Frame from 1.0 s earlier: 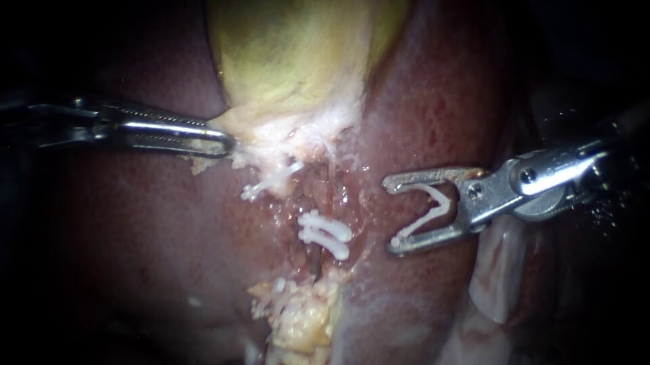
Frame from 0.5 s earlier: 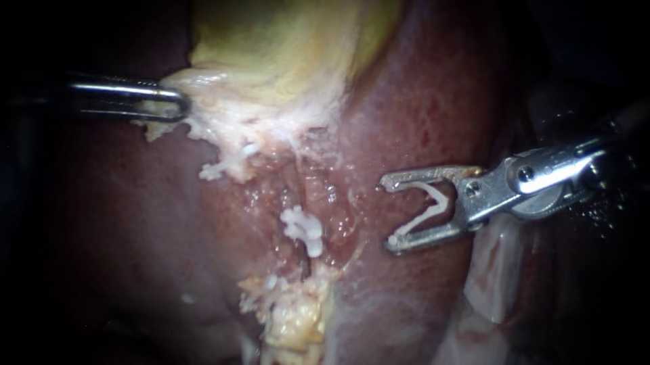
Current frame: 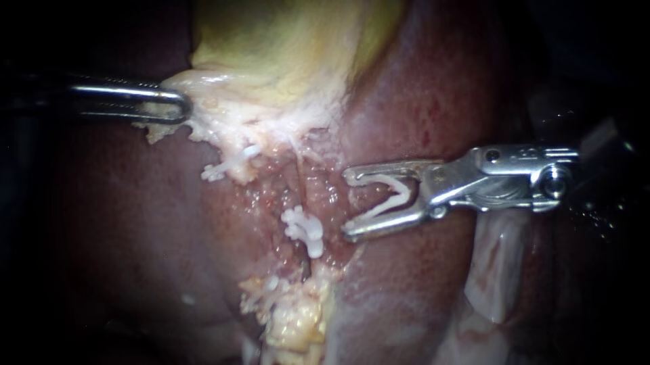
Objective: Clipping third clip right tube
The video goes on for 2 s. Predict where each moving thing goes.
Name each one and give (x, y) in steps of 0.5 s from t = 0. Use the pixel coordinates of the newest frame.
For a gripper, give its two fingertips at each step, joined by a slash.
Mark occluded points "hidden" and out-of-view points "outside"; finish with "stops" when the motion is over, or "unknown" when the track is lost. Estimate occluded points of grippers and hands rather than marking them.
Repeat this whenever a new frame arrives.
white surgical clip: (380, 202) (331, 192) (310, 201) (302, 197) (290, 177)
right gripper: (345, 175)/(344, 234) (300, 170)/(295, 219) (274, 182)/(276, 229) (262, 183)/(267, 222) (249, 167)/(250, 192)

